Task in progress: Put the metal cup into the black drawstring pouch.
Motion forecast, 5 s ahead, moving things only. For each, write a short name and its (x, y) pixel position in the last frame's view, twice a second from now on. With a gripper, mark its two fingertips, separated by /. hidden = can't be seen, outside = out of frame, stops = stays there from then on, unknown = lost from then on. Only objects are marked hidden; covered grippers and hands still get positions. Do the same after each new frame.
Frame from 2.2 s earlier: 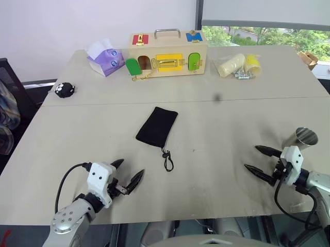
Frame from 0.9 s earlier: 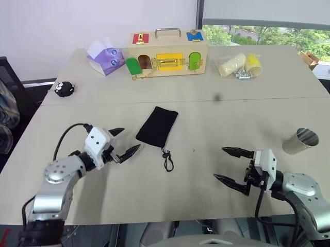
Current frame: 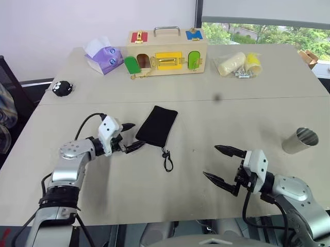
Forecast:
black drawstring pouch: (157, 127) (163, 119) (168, 111) (176, 104) (182, 107) (190, 111) (201, 111) (195, 110) (192, 108) (191, 106) (192, 105)
metal cup: (300, 141) (300, 141) (300, 141) (301, 141) (304, 144) (294, 136) (224, 129) (220, 115) (220, 113) (217, 114) (213, 113)
left gripper: (136, 125)/(146, 142) (144, 121)/(150, 130) (152, 116)/(154, 119) (164, 109)/(166, 110) (172, 111)/(174, 113) (181, 117)/(183, 119) (191, 114)/(194, 116) (196, 113)/(198, 114) (197, 112)/(199, 113) (198, 110)/(200, 112) (199, 109)/(201, 111)
right gripper: (214, 146)/(203, 172) (236, 131)/(221, 155) (263, 112)/(243, 135) (290, 123)/(272, 142) (304, 140)/(291, 150) (295, 138)/(287, 140) (228, 131)/(220, 133) (219, 115)/(214, 116) (219, 113)/(214, 113) (216, 115)/(212, 115) (212, 114)/(208, 114)

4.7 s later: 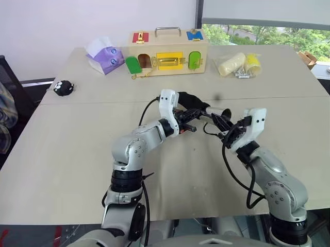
black drawstring pouch: (192, 104) (191, 106) (191, 108) (192, 110) (191, 112) (190, 111) (188, 109) (187, 108) (195, 104) (200, 100) (201, 101)
metal cup: (216, 113) (211, 112) (207, 111) (203, 112) (199, 113) (197, 113) (195, 111) (193, 110) (200, 103) (203, 95) hidden
left gripper: (199, 109)/(201, 111) (199, 109)/(201, 111) (199, 109)/(202, 111) (199, 109)/(201, 111) (202, 109)/(204, 111) (201, 106)/(203, 108) (197, 104)/(199, 106) (193, 102)/(195, 104) (195, 100)/(197, 102) (194, 91)/(199, 94) (193, 78)/(205, 84)
right gripper: (215, 114)/(211, 114) (210, 115)/(206, 115) (204, 115)/(201, 116) (201, 116)/(198, 118) (195, 119)/(193, 124) (197, 121)/(195, 126) (208, 124)/(206, 127) (220, 127)/(217, 128) (229, 80)/(226, 82) (229, 39)/(225, 41) (222, 30)/(219, 33)

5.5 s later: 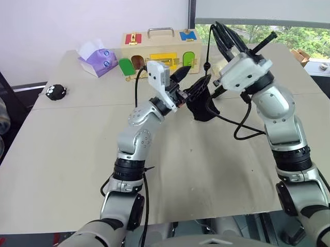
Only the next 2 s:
black drawstring pouch: (202, 102) (198, 107) (196, 109) (201, 109) (212, 114)
left gripper: (191, 65)/(211, 74) (195, 74)/(208, 80) (200, 89)/(204, 92) (196, 92)/(208, 100) (166, 106)/(179, 113)
right gripper: (216, 22)/(212, 25) (224, 13)/(219, 14) (237, 0)/(230, 0) (237, 0)/(230, 0) (261, 35)/(247, 44)

